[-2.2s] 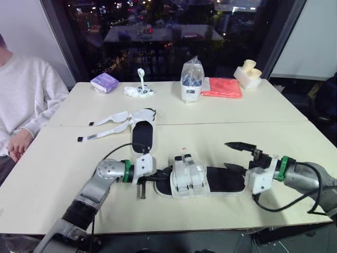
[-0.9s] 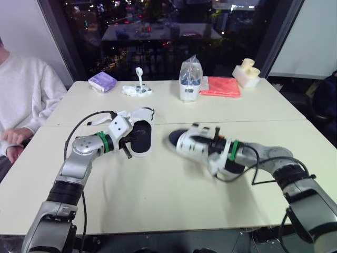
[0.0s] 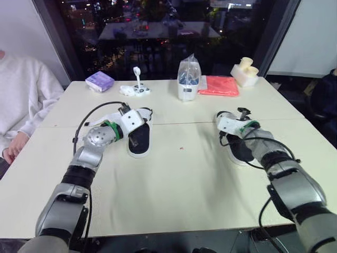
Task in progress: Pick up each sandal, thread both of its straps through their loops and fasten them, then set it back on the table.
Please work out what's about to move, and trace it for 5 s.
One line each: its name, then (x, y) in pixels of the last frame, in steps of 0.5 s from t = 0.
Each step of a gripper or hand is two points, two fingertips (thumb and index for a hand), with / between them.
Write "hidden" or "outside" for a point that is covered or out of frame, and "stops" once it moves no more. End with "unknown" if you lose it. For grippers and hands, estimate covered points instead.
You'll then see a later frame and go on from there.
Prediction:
white sandal with black insole: (236, 138) (240, 140) (244, 140) (244, 140) (246, 141) (249, 141) (249, 141) (246, 140) (243, 140) (239, 139) (240, 139)
white sandal with black insole: (135, 131) (138, 130) (143, 129) (143, 129) (147, 129) (175, 153) (180, 177) (178, 177) (176, 177) stops
left gripper: (147, 119)/(146, 118) (149, 113)/(142, 112) (154, 116)/(138, 111) (154, 115)/(143, 113) (155, 113)/(152, 113) (184, 142)/(182, 144) (190, 171)/(186, 171) (174, 160)/(167, 170) (160, 135)/(156, 155) (156, 93)/(160, 109) (157, 114)/(153, 119)
right gripper: (226, 121)/(225, 123) (245, 149)/(234, 163) (237, 142)/(221, 159) (237, 141)/(220, 156) (238, 140)/(220, 155) (251, 137)/(240, 145) (253, 139)/(241, 147) (249, 138)/(235, 151) (244, 138)/(228, 156) (233, 145)/(221, 162) (219, 163)/(214, 172)
hand on the right: (11, 145)/(10, 155) (17, 141)/(17, 151) (22, 138)/(23, 147) (22, 138)/(23, 147) (24, 137)/(25, 146) (27, 134)/(27, 143) (26, 134)/(27, 143) (24, 135)/(25, 145) (20, 137)/(21, 147) (15, 140)/(16, 149) (19, 138)/(19, 148)
hand on the left: (12, 154)/(12, 162) (17, 150)/(18, 159) (23, 146)/(24, 154) (23, 146)/(24, 154) (25, 145)/(26, 153) (27, 143)/(28, 151) (27, 143)/(27, 151) (25, 144)/(26, 152) (21, 146)/(22, 154) (16, 148)/(17, 157) (19, 147)/(20, 155)

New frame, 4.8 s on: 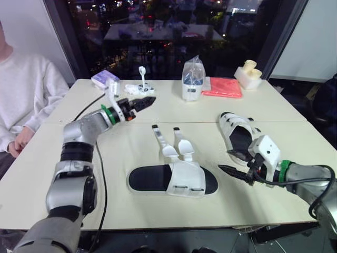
white sandal with black insole: (173, 177) (176, 176) (176, 176) (175, 178) (175, 179) (175, 180) (174, 183) (173, 186) stops
left gripper: (156, 98)/(152, 103) (159, 140)/(155, 142) (172, 147)/(165, 150) (184, 137)/(175, 146) (187, 157)/(180, 162) (190, 177)/(186, 178) (192, 193)/(186, 197) (191, 201)/(177, 219) (174, 175)/(161, 198) (162, 160)/(153, 183) (172, 183)/(170, 187)
right gripper: (226, 152)/(217, 166) (208, 179)/(210, 181) (202, 181)/(203, 186) (200, 183)/(201, 188) (200, 184)/(201, 188) (199, 184)/(200, 188) (199, 184)/(200, 188) (199, 183)/(200, 188) (198, 182)/(200, 186) (198, 181)/(199, 185) (196, 179)/(197, 183)
hand on the right: (16, 140)/(17, 149) (22, 137)/(23, 146) (23, 137)/(24, 146) (22, 138)/(23, 147) (21, 138)/(23, 147) (21, 138)/(22, 147) (22, 138)/(23, 148) (25, 139)/(26, 148) (24, 139)/(25, 149) stops
hand on the left: (17, 148)/(18, 157) (23, 145)/(24, 153) (24, 145)/(25, 153) (23, 146)/(24, 154) (23, 146)/(24, 155) (22, 146)/(23, 155) (23, 147)/(24, 155) (26, 147)/(27, 155) (25, 148)/(26, 156) stops

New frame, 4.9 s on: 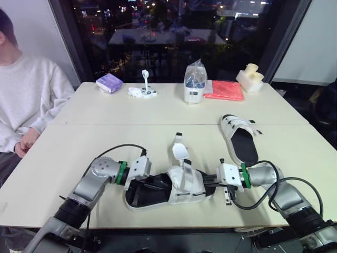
white sandal with black insole: (171, 186) (171, 180) (171, 173) (169, 170) (166, 171) stops
left gripper: (172, 184)/(170, 189) (173, 175)/(171, 179) (174, 166)/(173, 169) (167, 164)/(165, 167) (162, 165)/(160, 163) (173, 165)/(171, 156) (174, 181)/(172, 167) (181, 186)/(177, 167) (186, 185)/(182, 170) (185, 178)/(182, 178) (181, 174)/(180, 181)
right gripper: (196, 180)/(197, 184) (195, 177)/(196, 182) (194, 175)/(195, 179) (192, 173)/(192, 177) (189, 172)/(189, 176) stops
hand on the right: (22, 140)/(23, 149) (22, 139)/(23, 149) (22, 139)/(23, 149) (19, 141)/(20, 150) (14, 144)/(15, 153) stops
hand on the left: (23, 149)/(24, 157) (23, 148)/(24, 157) (23, 148)/(24, 156) (21, 149)/(22, 158) (15, 152)/(16, 161) stops

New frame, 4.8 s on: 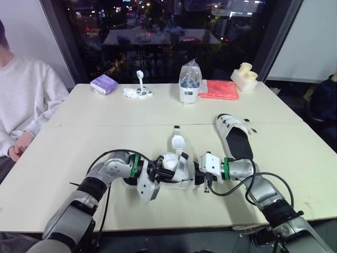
left gripper: (180, 176)/(178, 181) (183, 170)/(184, 181) (188, 173)/(184, 169) (194, 167)/(185, 161) (194, 161)/(187, 160) (189, 163)/(186, 163) (186, 185)/(183, 186) (180, 194)/(170, 206) (175, 204)/(163, 207) (173, 225)/(166, 204) (184, 219)/(177, 204)

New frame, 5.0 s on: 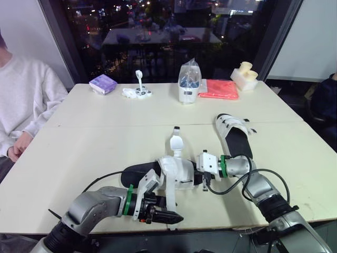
left gripper: (184, 219)/(177, 204) (178, 186)/(174, 183) (176, 161)/(173, 161) (176, 155)/(173, 156) (175, 159)/(172, 159) (175, 162)/(172, 163) (180, 163)/(177, 162) (181, 164)/(179, 163) (179, 165)/(176, 163) (185, 162)/(182, 161) (182, 162)/(179, 161)

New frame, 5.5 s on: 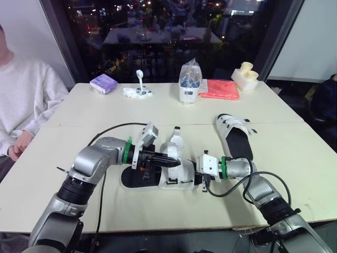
left gripper: (181, 164)/(178, 163) (177, 167)/(174, 166) (181, 175)/(178, 173) (171, 196)/(170, 184) (162, 212)/(161, 185) (171, 213)/(167, 186) (176, 212)/(171, 185) (180, 201)/(177, 199) (168, 228)/(166, 225) (173, 204)/(171, 201) (174, 162)/(171, 162)

